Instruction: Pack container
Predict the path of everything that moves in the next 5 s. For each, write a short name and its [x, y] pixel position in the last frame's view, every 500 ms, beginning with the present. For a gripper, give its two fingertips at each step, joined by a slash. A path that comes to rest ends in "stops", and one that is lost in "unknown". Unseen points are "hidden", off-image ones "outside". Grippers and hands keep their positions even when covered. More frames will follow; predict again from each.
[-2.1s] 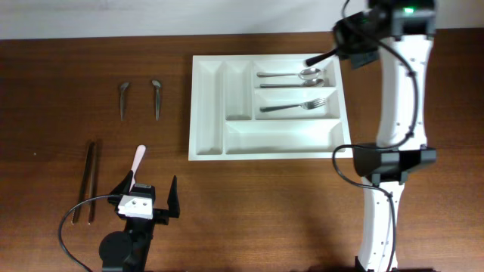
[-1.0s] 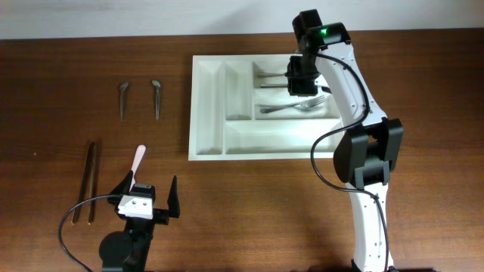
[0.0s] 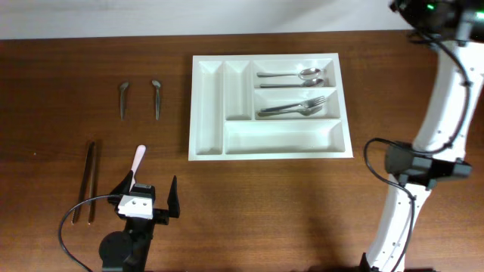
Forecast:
robot's left gripper: [133, 172]/[174, 177] [133, 172]/[174, 177] [133, 172]/[174, 177] [133, 172]/[174, 177] [133, 172]/[174, 177] [132, 171]/[173, 176] [118, 165]/[164, 170] [92, 125]/[140, 127] [65, 161]/[107, 154] [75, 165]/[112, 164] [77, 159]/[114, 158]
robot's right gripper: [398, 4]/[427, 32] [434, 48]/[475, 62] [399, 98]/[434, 98] [393, 107]/[427, 107] [395, 101]/[430, 101] [408, 103]/[443, 105] stops

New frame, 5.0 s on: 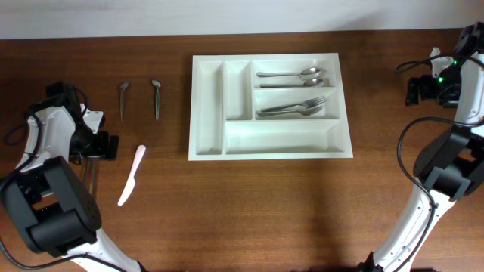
metal tongs: [87, 181] [87, 181] [87, 181] [87, 181] [87, 181] [87, 181] [90, 181] [95, 165] [127, 128] [210, 110] hidden
robot's left gripper: [77, 159]/[114, 158] [68, 165]/[105, 161] [71, 163]/[107, 160] [78, 168]/[112, 165] [80, 172]/[114, 169] [79, 172]/[113, 169] [91, 171]/[99, 171] [101, 167]/[103, 167] [130, 105]/[133, 106] [261, 104]/[263, 107] [293, 122]/[294, 126]

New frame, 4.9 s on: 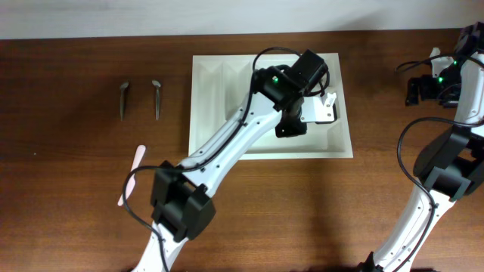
robot's left gripper: [294, 120]/[295, 124] [293, 125]/[294, 132] [290, 130]/[292, 140] [294, 117]/[297, 130] [253, 38]/[277, 70] [107, 29]/[148, 34] [103, 75]/[137, 75] [113, 95]/[145, 93] [114, 100]/[145, 96] [114, 102]/[145, 99] [125, 102]/[134, 101]

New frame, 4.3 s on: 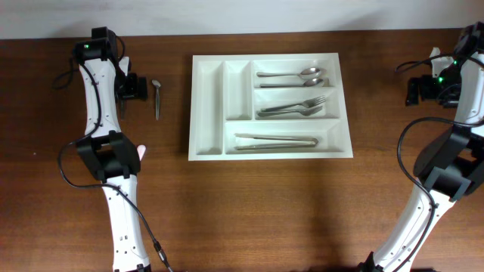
small metal teaspoon: [123, 99] [124, 98] [125, 98] [126, 97] [162, 84] [193, 74] [201, 94] [212, 95] [214, 98] [214, 103] [214, 107]
robot's left gripper: [113, 102]/[145, 98] [121, 102]/[137, 100] [129, 101]/[130, 101] [130, 101]/[130, 101] [151, 66]/[151, 66] [199, 70]/[199, 70] [202, 99]/[202, 99] [217, 97]/[217, 97] [214, 98]/[214, 98] [213, 103]/[215, 103] [198, 87]/[215, 88]

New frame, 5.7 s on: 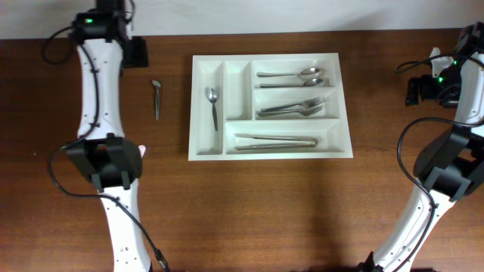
small metal teaspoon: [157, 98] [157, 98] [157, 98] [157, 98] [157, 98] [157, 98] [157, 98] [157, 98] [156, 96] [162, 93] [194, 89]
robot's left gripper: [116, 62]/[142, 60] [132, 70]/[157, 71] [142, 91]/[165, 91] [144, 88]/[166, 88] [145, 87]/[167, 88] [146, 95]/[168, 95] [145, 96]/[166, 96] [146, 100]/[167, 100] [156, 100]/[158, 100] [155, 84]/[155, 84] [205, 88]/[205, 88]

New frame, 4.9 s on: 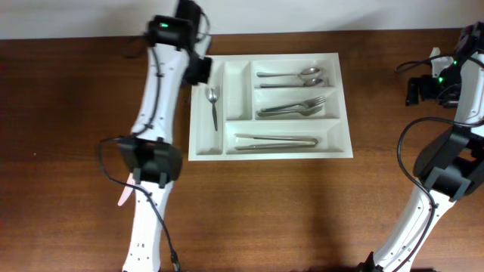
small metal teaspoon: [193, 88] [197, 94] [208, 98] [206, 105] [205, 109] stops
robot's left gripper: [199, 82]/[199, 82] [201, 92]/[201, 92] [211, 97]/[211, 97] [210, 103]/[215, 102] [204, 88]/[218, 88] [158, 59]/[181, 59] [116, 89]/[152, 88] [95, 143]/[136, 138] [106, 159]/[143, 160] [113, 167]/[148, 168] [115, 165]/[147, 169]

